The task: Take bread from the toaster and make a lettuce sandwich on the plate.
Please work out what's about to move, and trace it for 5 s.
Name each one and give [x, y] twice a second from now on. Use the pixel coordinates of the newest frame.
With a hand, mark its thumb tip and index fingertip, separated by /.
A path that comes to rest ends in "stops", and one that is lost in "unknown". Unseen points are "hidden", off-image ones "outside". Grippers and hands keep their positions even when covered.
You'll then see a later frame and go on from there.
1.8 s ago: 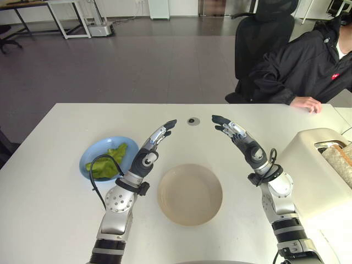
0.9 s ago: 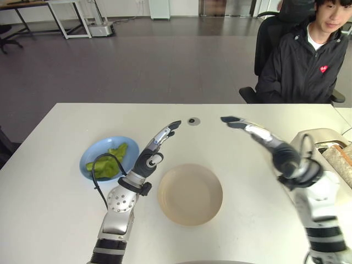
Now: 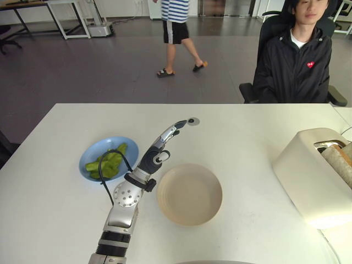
white bread slice: [350, 157] [350, 152] [341, 130] [273, 132] [192, 185] [190, 193] stops
green lettuce leaf: [107, 163] [107, 163] [107, 163] [108, 163] [108, 162] [108, 162] [109, 162] [109, 162] [111, 161] [114, 162] [114, 162]
left robot hand: [167, 155]/[186, 121] [166, 155]/[186, 121] [158, 156]/[177, 119] [131, 160]/[142, 120] [110, 167]/[107, 134] [108, 172]/[99, 148] [98, 175]/[91, 155] [101, 176]/[93, 158] [103, 172]/[95, 154] [107, 167]/[100, 148] [106, 170]/[103, 156]
right robot hand: outside outside outside outside [193, 171]/[179, 157] [192, 180]/[180, 165] [196, 179]/[184, 162] [196, 182]/[184, 165] stops

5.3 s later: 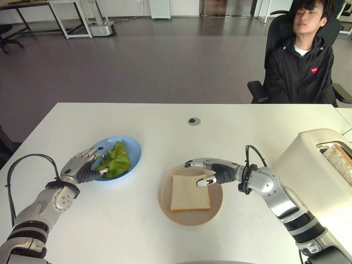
white bread slice: [340, 164] [340, 164] [340, 164] [340, 164] [340, 164] [340, 164] [340, 164] [340, 159] [341, 144] [342, 130] [275, 156]
green lettuce leaf: [114, 162] [124, 161] [134, 160] [144, 159] [184, 193] [187, 194] stops
left robot hand: [108, 170]/[103, 156] [116, 166]/[113, 152] [124, 162]/[123, 148] [133, 158]/[133, 144] [170, 194]/[174, 182] [175, 193]/[178, 177] [177, 183]/[180, 155] [177, 177]/[180, 142] [174, 176]/[175, 140] [171, 175]/[170, 139] [167, 176]/[167, 136]
right robot hand: [197, 184]/[185, 166] [208, 174]/[196, 156] [219, 164]/[208, 146] [230, 154]/[219, 136] [228, 157]/[217, 140] [224, 162]/[212, 144] outside outside outside outside outside

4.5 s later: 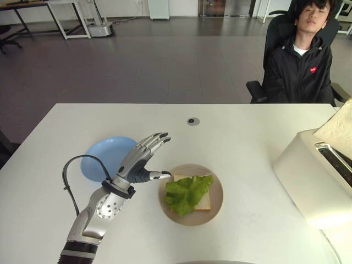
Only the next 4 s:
white bread slice: [191, 193] [191, 193] [191, 193] [191, 193] [191, 193] [191, 188] [189, 180] [193, 161] [197, 141]
white bread slice: [342, 130] [275, 156] [208, 182] [194, 190] [195, 193] [191, 188] [190, 178] [195, 158] [199, 139]
green lettuce leaf: [187, 194] [187, 194] [187, 195] [187, 195] [187, 196] [186, 191] [180, 181] [186, 161] [192, 142]
beige plate: [191, 195] [191, 195] [191, 195] [191, 195] [192, 195] [191, 190] [188, 182] [192, 162] [196, 142]
left robot hand: [171, 175]/[170, 139] [167, 176]/[167, 136] [164, 177]/[163, 134] [168, 204]/[174, 159] [175, 243]/[190, 199] [177, 230]/[188, 194] [168, 201]/[179, 172] [175, 186]/[182, 167] [182, 170]/[185, 162]
right robot hand: outside outside [192, 175]/[179, 163] [191, 178]/[178, 166] [191, 181]/[179, 169] [209, 142]/[194, 134] [249, 215]/[244, 204] [228, 194]/[225, 183] [207, 173]/[206, 162]

